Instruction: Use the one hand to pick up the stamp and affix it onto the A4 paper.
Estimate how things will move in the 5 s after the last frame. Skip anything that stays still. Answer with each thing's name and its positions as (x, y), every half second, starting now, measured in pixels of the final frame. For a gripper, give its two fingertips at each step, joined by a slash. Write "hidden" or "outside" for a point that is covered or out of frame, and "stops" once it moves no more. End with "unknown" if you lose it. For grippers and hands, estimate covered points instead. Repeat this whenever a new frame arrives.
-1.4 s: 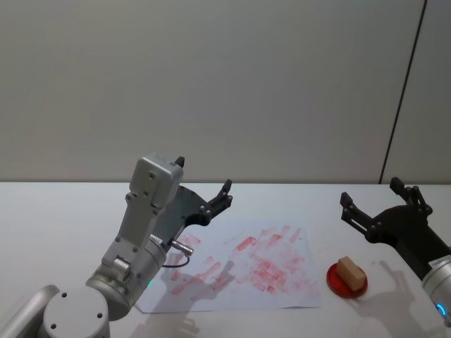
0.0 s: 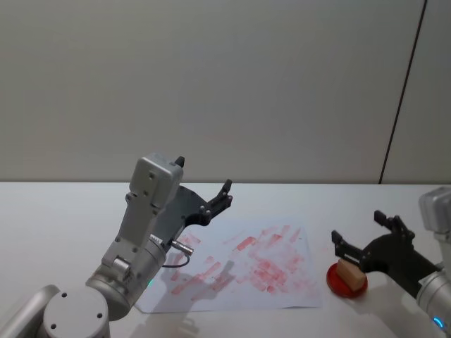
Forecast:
wooden block stamp: (351, 273) (351, 273) (351, 273) (351, 273) (347, 265) (337, 244) (313, 242) (302, 261) (299, 271) (298, 273) (305, 254)
robot's right gripper: (335, 234)/(375, 214) (330, 256)/(366, 233) (331, 265)/(363, 243) (336, 269)/(354, 256) (341, 266)/(349, 261) (331, 238)/(339, 232) (302, 237)/(309, 231) (292, 259)/(299, 252) (290, 272)/(296, 266) (289, 274)/(295, 268) (293, 244)/(301, 238)

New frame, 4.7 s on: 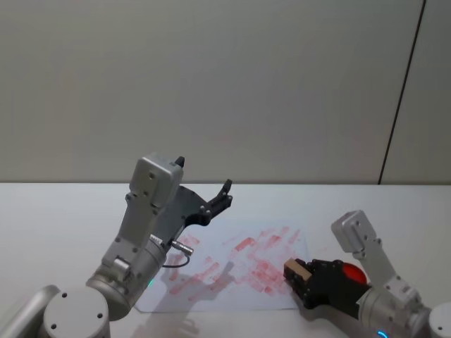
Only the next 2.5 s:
wooden block stamp: (297, 273) (311, 241) (332, 244) (345, 259) (349, 269) (350, 270)
robot's right gripper: (288, 272)/(295, 265) (301, 233)/(309, 227) (322, 240)/(330, 235) (336, 255)/(344, 249) (340, 265)/(350, 258) (331, 262)/(358, 243)

